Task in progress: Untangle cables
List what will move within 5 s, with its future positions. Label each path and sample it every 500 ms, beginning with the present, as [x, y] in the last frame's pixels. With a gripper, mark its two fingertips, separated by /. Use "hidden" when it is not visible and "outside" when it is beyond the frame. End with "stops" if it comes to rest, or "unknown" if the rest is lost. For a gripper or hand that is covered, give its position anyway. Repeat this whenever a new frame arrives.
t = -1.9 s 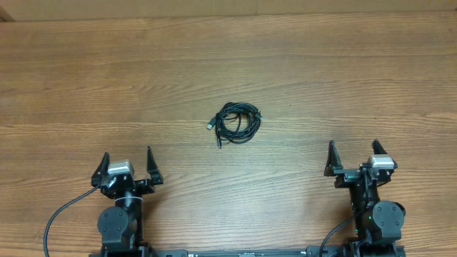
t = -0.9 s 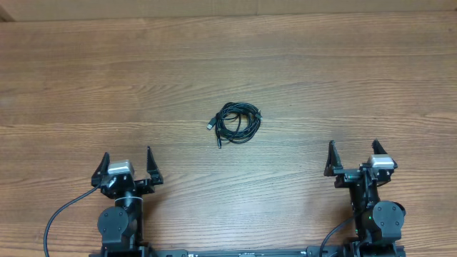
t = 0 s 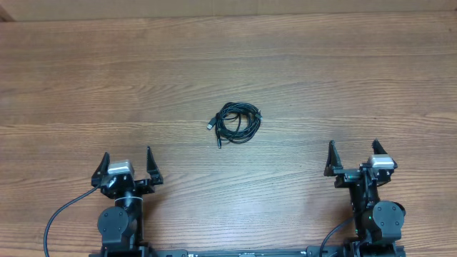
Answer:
robot's left gripper: [110, 154]/[149, 149] [110, 154]/[149, 149] [110, 154]/[149, 149] [110, 154]/[149, 149] [123, 151]/[159, 149] [151, 141]/[178, 159] [141, 168]/[179, 193] [152, 151]/[187, 160] [197, 126]/[235, 136] [214, 118]/[248, 121] [208, 113]/[235, 111]

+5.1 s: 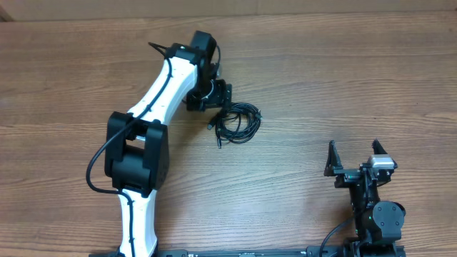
tangled black cable bundle: [236, 123] [236, 123] [236, 123] [229, 118] [222, 114] [236, 114] [212, 115] [235, 133] [235, 133] [230, 118] [225, 104]
robot's left gripper: [206, 109]/[231, 107] [218, 108]/[235, 110] [219, 111]/[233, 112] [224, 117]/[225, 117] [226, 95]/[226, 95] [226, 109]/[226, 109] [197, 110]/[203, 110] [205, 115]/[224, 115] [214, 124]/[230, 124] [222, 126]/[222, 126] [223, 89]/[223, 89]

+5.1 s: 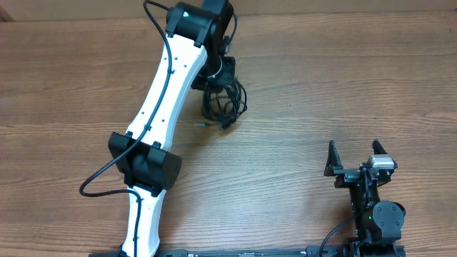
tangled black cable bundle: [224, 101] [226, 119] [216, 119] [224, 113] [247, 135] [254, 139] [255, 139] [258, 134] [268, 128] [263, 123] [255, 119]
robot's left gripper: [220, 91]/[220, 91] [226, 99]/[226, 99] [224, 107]/[225, 107] [223, 92]/[223, 92] [246, 111]/[246, 111] [259, 112]/[259, 112] [261, 112]/[261, 112] [266, 109]/[266, 109] [271, 97]/[271, 97] [266, 83]/[266, 83] [261, 77]/[262, 77]
robot's right gripper: [333, 143]/[372, 142] [333, 143]/[372, 142] [333, 143]/[372, 142] [333, 143]/[372, 142] [333, 143]/[372, 142] [300, 162]/[329, 145] [304, 179]/[324, 147] [330, 153]/[360, 132] [299, 139]/[318, 123] [275, 135]/[294, 123] [268, 116]/[293, 122]

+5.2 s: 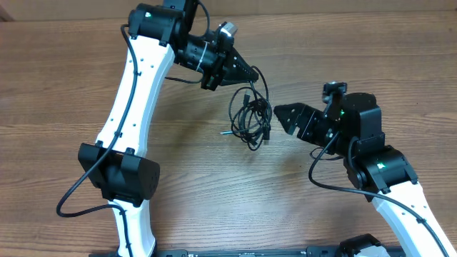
tangled black cable bundle: [252, 117] [254, 119] [250, 119] [249, 118] [244, 121] [245, 125] [248, 129] [245, 129] [243, 129] [249, 128] [260, 125]
robot's right gripper: [278, 111]/[296, 118] [270, 112]/[280, 118] [265, 116]/[273, 121] [266, 118]/[270, 121] [258, 119]/[266, 123] [262, 122]/[270, 127] [260, 127]/[266, 129] [259, 128]/[264, 130] [254, 132]/[261, 134] [259, 133]/[259, 133] [275, 136]/[275, 136]

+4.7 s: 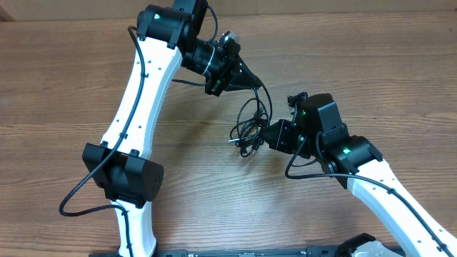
tangled black cable bundle: [252, 127] [259, 124] [256, 123] [252, 122] [251, 120] [250, 124] [238, 131] stops
robot's left gripper: [260, 83]/[260, 83] [242, 76]/[242, 76] [218, 73]/[218, 72] [204, 72]/[205, 72] [189, 79]/[189, 79] [168, 87]/[168, 87] [178, 89]/[178, 89] [184, 90]/[184, 90] [181, 91]/[181, 91] [181, 91]/[181, 91] [190, 92]/[190, 92]
robot's right gripper: [264, 135]/[264, 135] [278, 136]/[278, 136] [279, 135]/[279, 135] [284, 132]/[284, 132] [289, 130]/[289, 130] [294, 126]/[294, 126] [286, 122]/[295, 127] [261, 126]/[276, 135] [246, 132]/[256, 137] [248, 137]/[256, 140] [247, 136]/[254, 139]

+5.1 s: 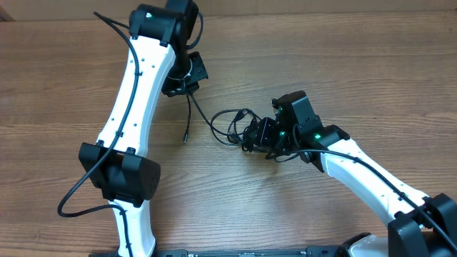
tangled black cable bundle: [238, 130] [240, 130] [246, 130] [250, 130] [248, 129] [246, 127] [243, 130] [240, 136] [233, 138] [222, 134] [220, 133]
robot's left gripper: [193, 92]/[193, 92] [195, 91]/[195, 91] [196, 92]/[196, 92] [215, 75]/[215, 75] [198, 69]/[199, 69] [203, 71]/[203, 70] [190, 65]/[190, 65] [160, 66]/[161, 66] [122, 71]/[122, 71] [133, 67]/[134, 67] [177, 72]/[177, 72]
robot's right gripper: [248, 136]/[254, 138] [256, 137]/[258, 138] [273, 144]/[273, 144] [280, 143]/[280, 143] [281, 143]/[281, 143] [282, 145]/[282, 145] [283, 145]/[283, 145] [283, 145]/[283, 145] [282, 145]/[283, 145] [270, 140]/[284, 146] [237, 131]/[258, 138]

